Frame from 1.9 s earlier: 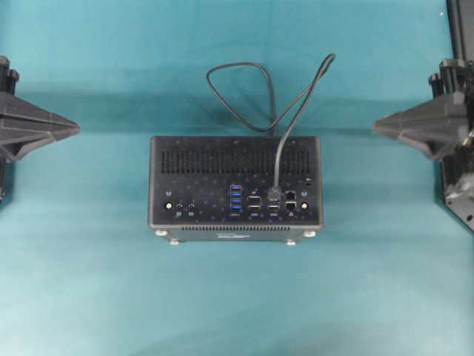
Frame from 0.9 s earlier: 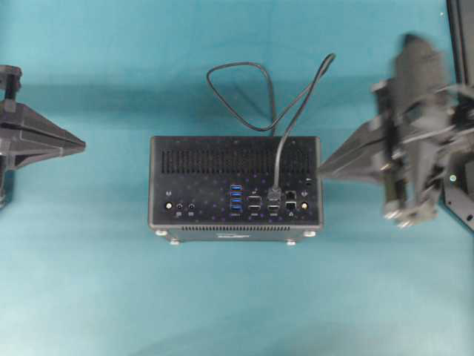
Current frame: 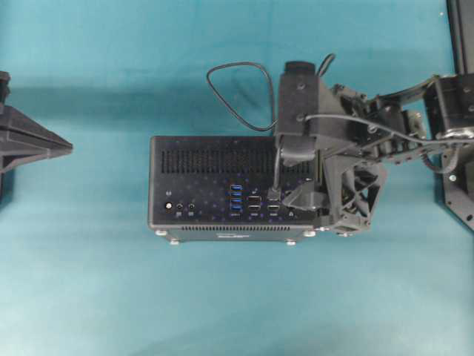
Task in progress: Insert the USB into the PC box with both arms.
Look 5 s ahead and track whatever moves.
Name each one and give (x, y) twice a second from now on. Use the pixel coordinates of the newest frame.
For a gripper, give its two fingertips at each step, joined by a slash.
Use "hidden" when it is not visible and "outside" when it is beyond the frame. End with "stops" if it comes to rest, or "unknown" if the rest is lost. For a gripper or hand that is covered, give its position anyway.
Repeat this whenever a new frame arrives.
black USB cable: (277, 113) (277, 113) (275, 112) (274, 110) (272, 106) (270, 101) (268, 101) (267, 105) (267, 106) (267, 108) (267, 111)
robot's left gripper: (73, 145)/(72, 148) (72, 147)/(71, 149) (70, 147)/(70, 150) (68, 147)/(68, 149) (68, 147)/(68, 150) (65, 147)/(64, 149) stops
robot's right gripper: (289, 207)/(290, 159) (278, 209)/(279, 165) (274, 209)/(275, 169) (272, 194)/(272, 186) (259, 179)/(260, 171) (246, 171)/(246, 163) (241, 170)/(241, 162) (238, 179)/(238, 171) (236, 176)/(236, 168) (237, 180)/(237, 172) (238, 189)/(239, 181)

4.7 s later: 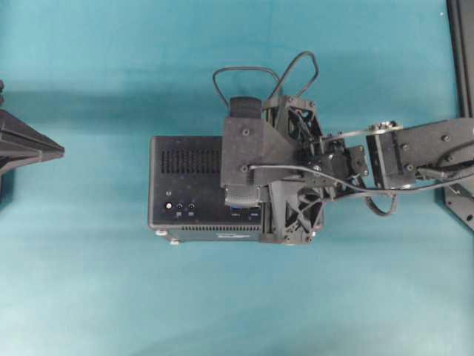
robot's right gripper: (237, 182)/(238, 174) (238, 189)/(239, 181) (239, 184)/(240, 176) (240, 188)/(240, 180) (240, 182)/(240, 174) (249, 184)/(249, 176) (242, 184)/(242, 176) (242, 186)/(243, 178) (237, 190)/(238, 182) (239, 188)/(239, 180) (239, 194)/(239, 186)

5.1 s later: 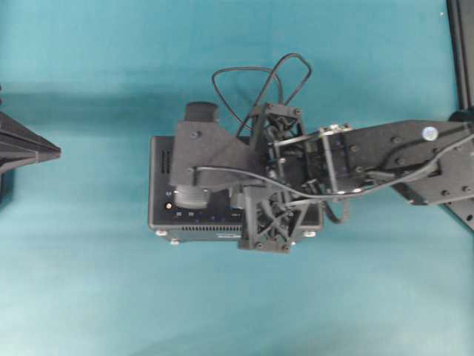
robot's right gripper: (240, 194)/(240, 186) (240, 195)/(241, 188) (240, 194)/(241, 186) (247, 193)/(248, 186) (244, 192)/(245, 184) (242, 197)/(242, 189) (241, 194)/(242, 186) (242, 200)/(245, 173) (237, 195)/(239, 170) (237, 191)/(238, 182) (238, 197)/(239, 189)

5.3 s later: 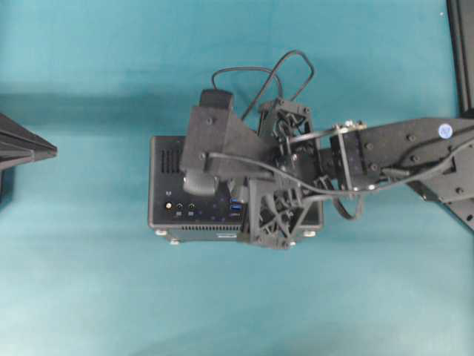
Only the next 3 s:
robot's right gripper: (236, 186)/(238, 178) (241, 198)/(242, 189) (245, 192)/(247, 183) (244, 198)/(245, 190) (241, 201)/(242, 193) (244, 202)/(246, 189) (252, 214)/(257, 183)

